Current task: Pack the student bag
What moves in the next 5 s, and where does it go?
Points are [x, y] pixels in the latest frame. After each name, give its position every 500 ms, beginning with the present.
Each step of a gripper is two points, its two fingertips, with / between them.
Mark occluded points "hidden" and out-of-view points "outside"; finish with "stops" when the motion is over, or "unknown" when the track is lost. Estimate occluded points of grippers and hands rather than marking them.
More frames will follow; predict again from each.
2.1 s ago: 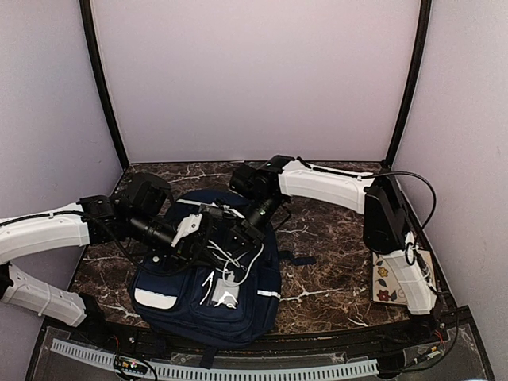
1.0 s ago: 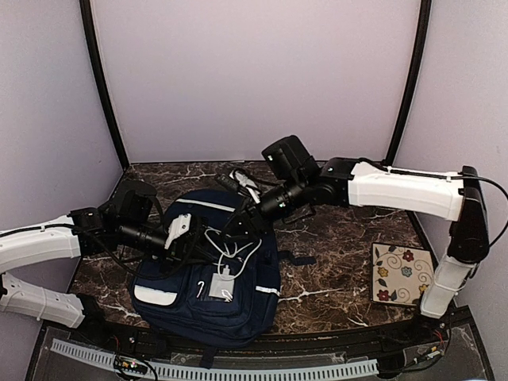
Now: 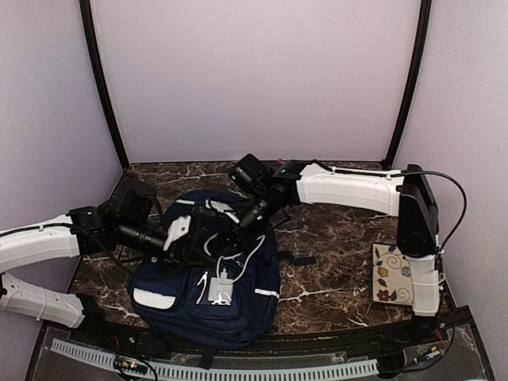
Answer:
white charger with cable: [226, 272] [223, 270] [221, 271] [220, 275] [220, 277] [218, 273] [217, 271] [217, 270] [217, 270] [210, 273] [211, 275]
right gripper: [215, 250]/[221, 254] [218, 242]/[225, 246] [219, 243]/[227, 247] [218, 255]/[226, 259] [216, 260]/[224, 265] [236, 238]/[248, 245] [249, 244]/[261, 247] [247, 248]/[256, 252] [244, 250]/[249, 255] [218, 251]/[224, 255] [217, 257]/[225, 261]

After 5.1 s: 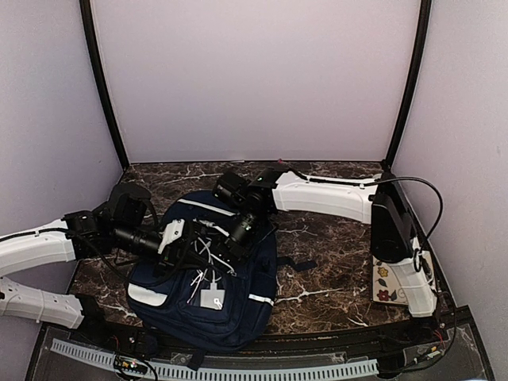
white charger with cable: [211, 275] [210, 269] [210, 263] [209, 263] [209, 259] [210, 258] [211, 258] [213, 257] [213, 258] [209, 270] [208, 268]
left gripper: [206, 264]/[204, 267] [204, 263]/[203, 265] [203, 261]/[201, 264] [202, 261]/[201, 264] [202, 262]/[201, 264] [202, 263]/[201, 265] [202, 263]/[201, 266] [202, 262]/[201, 264] [202, 261]/[201, 264] [200, 262]/[197, 265] [188, 242]/[174, 253]
right gripper: [217, 258]/[225, 262] [215, 263]/[225, 268] [212, 269]/[224, 274] [204, 267]/[212, 272] [205, 243]/[210, 247] [207, 251]/[214, 255] [208, 258]/[216, 263] [208, 242]/[218, 247] [209, 231]/[219, 236] [212, 256]/[222, 262] [214, 249]/[227, 257]

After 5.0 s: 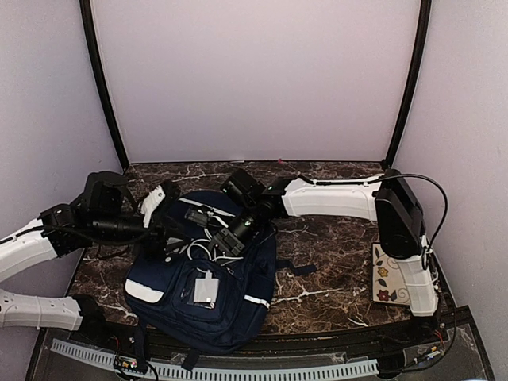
navy backpack: [204, 278] [204, 278] [212, 267] [224, 246] stops
white charger with cable: [208, 268] [208, 268] [205, 263] [203, 243] [203, 236] [208, 234] [205, 235] [202, 237] [201, 241] stops
left gripper: [190, 238]/[176, 249] [160, 280]/[150, 283] [165, 283]/[157, 287] [173, 216]/[168, 223] [182, 178]/[176, 189] [193, 207]/[183, 221] [196, 222]/[185, 234] [192, 234]/[178, 248] [187, 254]/[172, 270] [187, 274]/[175, 290] [186, 274]/[173, 290]
right gripper: [214, 249]/[227, 257] [214, 249]/[227, 257] [216, 247]/[229, 255] [216, 233]/[228, 241] [216, 215]/[229, 223] [226, 201]/[240, 207] [222, 214]/[233, 220] [216, 225]/[227, 232] [213, 232]/[225, 239] [209, 232]/[220, 239] [197, 228]/[209, 236]

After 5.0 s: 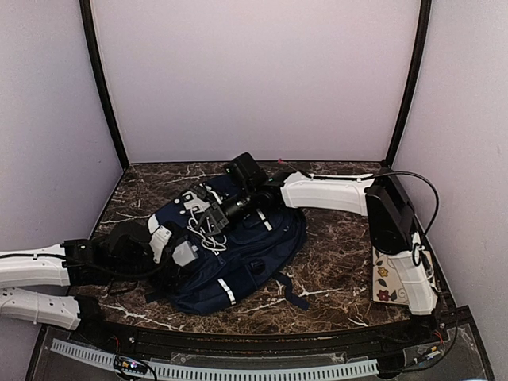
navy backpack: [225, 244] [225, 244] [225, 244] [225, 243] [228, 241] [233, 237] stops
white charger with cable: [198, 240] [202, 235] [206, 234] [204, 235] [212, 229] [208, 230] [206, 231] [210, 230] [211, 228] [208, 228] [205, 228]
left gripper: [186, 274]/[173, 291] [184, 271]/[171, 290] [184, 270]/[171, 288] [181, 265]/[171, 279] [192, 254]/[182, 264] [200, 224]/[188, 237] [209, 218]/[195, 232] [213, 228]/[198, 240] [212, 233]/[197, 241] [210, 235]/[197, 241] [209, 237]/[197, 241]
right gripper: [196, 229]/[208, 237] [205, 222]/[218, 229] [214, 205]/[229, 212] [213, 222]/[226, 229] [222, 223]/[233, 231] [218, 225]/[230, 233] [216, 226]/[229, 233] [218, 221]/[231, 228] [219, 218]/[231, 225] [217, 221]/[228, 228] [214, 225]/[225, 231]

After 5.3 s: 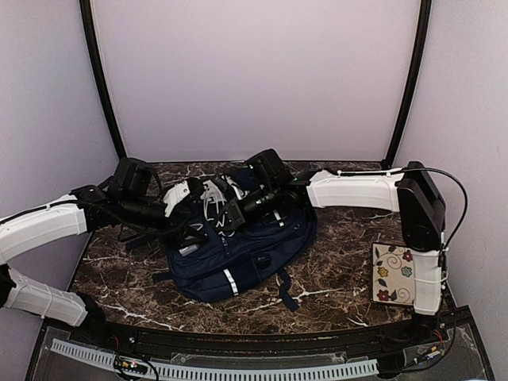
white charger with cable: [203, 228] [200, 231] [199, 232] [201, 231] [203, 230] [205, 235] [210, 240] [213, 235] [214, 238] [214, 240] [209, 242]
left gripper: [208, 237]/[197, 241] [208, 223]/[196, 231] [209, 214]/[199, 224] [202, 219]/[194, 227] [195, 226]/[188, 233] [199, 227]/[190, 235] [210, 223]/[197, 232] [215, 223]/[198, 234] [213, 239]/[198, 246] [212, 243]/[198, 249] [204, 245]/[194, 251]
right gripper: [213, 226]/[224, 233] [215, 230]/[226, 236] [216, 232]/[227, 238] [221, 223]/[232, 230] [225, 214]/[236, 221] [217, 218]/[228, 224] [215, 218]/[225, 224] [235, 208]/[242, 214] [238, 215]/[245, 221] [237, 221]/[245, 227] [222, 221]/[231, 226]

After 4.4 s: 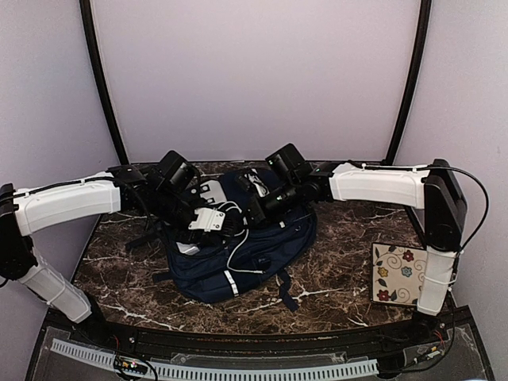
white charger with cable: [214, 240] [210, 241] [203, 246] [200, 248] [200, 248] [199, 248] [199, 248] [199, 247] [199, 233] [197, 237] [195, 240]
left gripper: [213, 243]/[198, 249] [205, 245]/[195, 251] [196, 247]/[186, 252] [195, 246]/[186, 251] [196, 246]/[186, 251] [196, 246]/[186, 251] [196, 246]/[187, 251] [196, 246]/[187, 251] [197, 246]/[187, 251] [199, 246]/[189, 253] [197, 244]/[182, 254]
right gripper: [239, 221]/[247, 227] [224, 220]/[233, 225] [207, 229]/[217, 236] [217, 232]/[226, 238] [225, 255]/[232, 263] [233, 278]/[238, 287] [240, 286]/[242, 295] [239, 278]/[241, 282] [234, 210]/[237, 214] [218, 230]/[223, 235] [209, 238]/[216, 243]

